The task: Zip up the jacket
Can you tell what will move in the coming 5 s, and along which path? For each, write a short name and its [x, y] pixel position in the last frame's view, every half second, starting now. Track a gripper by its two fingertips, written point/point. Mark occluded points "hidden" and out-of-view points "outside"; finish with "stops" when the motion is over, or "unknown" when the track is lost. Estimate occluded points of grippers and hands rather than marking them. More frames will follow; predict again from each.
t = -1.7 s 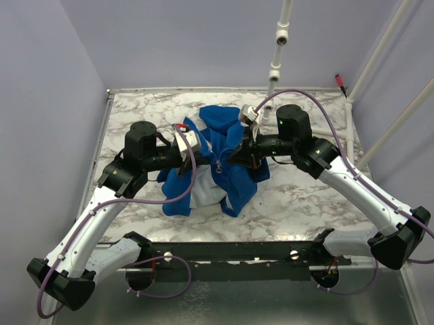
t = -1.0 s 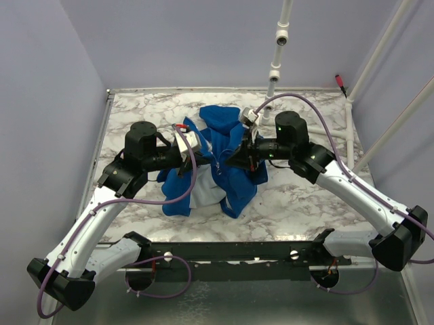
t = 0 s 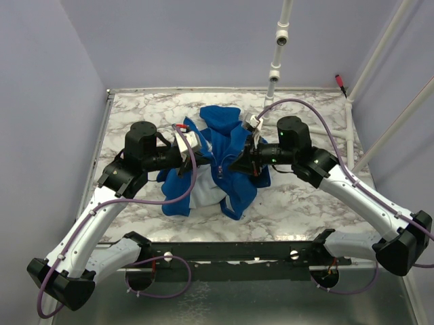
robot's left gripper: [209, 159]/[209, 159] [209, 159]/[209, 159] [209, 159]/[209, 159] [200, 157]/[208, 180] [221, 150]/[225, 165] [229, 159]/[229, 163] [229, 156]/[229, 156] [229, 155]/[229, 155] [231, 152]/[231, 152] [232, 151]/[232, 151] [229, 140]/[231, 152]
robot's right gripper: [228, 167]/[228, 166] [226, 165]/[226, 164] [226, 164]/[226, 163] [228, 164]/[228, 164] [229, 164]/[229, 163] [228, 163]/[228, 162] [229, 161]/[229, 161] [227, 171]/[233, 150] [222, 171]/[221, 151] [227, 159]/[227, 159] [228, 160]/[228, 159]

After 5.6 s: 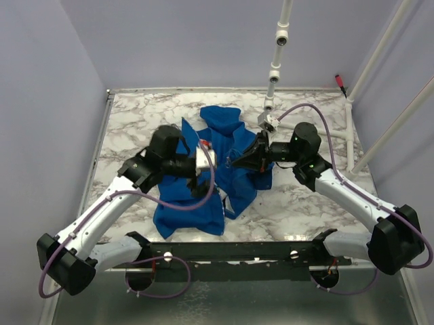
blue jacket: [210, 174] [213, 175] [214, 175] [214, 173] [215, 168] [217, 163] [216, 170] stops
robot's left gripper: [219, 164]/[220, 188] [228, 214]/[216, 233] [225, 218]/[218, 230] [222, 213]/[222, 214] [221, 170]/[221, 171] [211, 141]/[213, 143] [221, 173]/[223, 177] [221, 175]/[228, 190] [222, 171]/[229, 184] [225, 179]/[229, 188] [223, 165]/[223, 165]
robot's right gripper: [231, 161]/[231, 161] [239, 165]/[240, 165] [244, 163]/[244, 163] [245, 162]/[245, 162] [243, 153]/[243, 153] [235, 149]/[235, 149] [238, 163]/[238, 162] [242, 166]/[242, 166] stops

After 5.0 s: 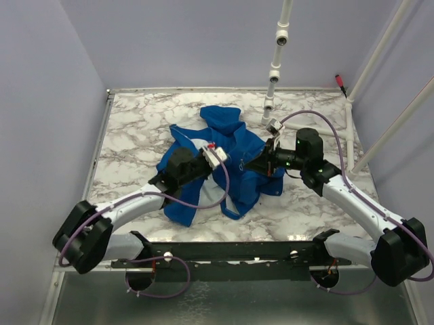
blue jacket: [218, 169] [214, 157] [218, 162] stops
robot's left gripper: [222, 158]/[223, 158] [195, 123]/[196, 124] [206, 140]/[206, 141] [207, 143]/[207, 145] [211, 147]/[212, 148] stops
robot's right gripper: [245, 164]/[245, 164] [231, 150]/[232, 150] [231, 161]/[231, 161] [230, 165]/[230, 164] [227, 170]/[226, 169] [227, 170]/[226, 169] [225, 165]/[225, 164] stops

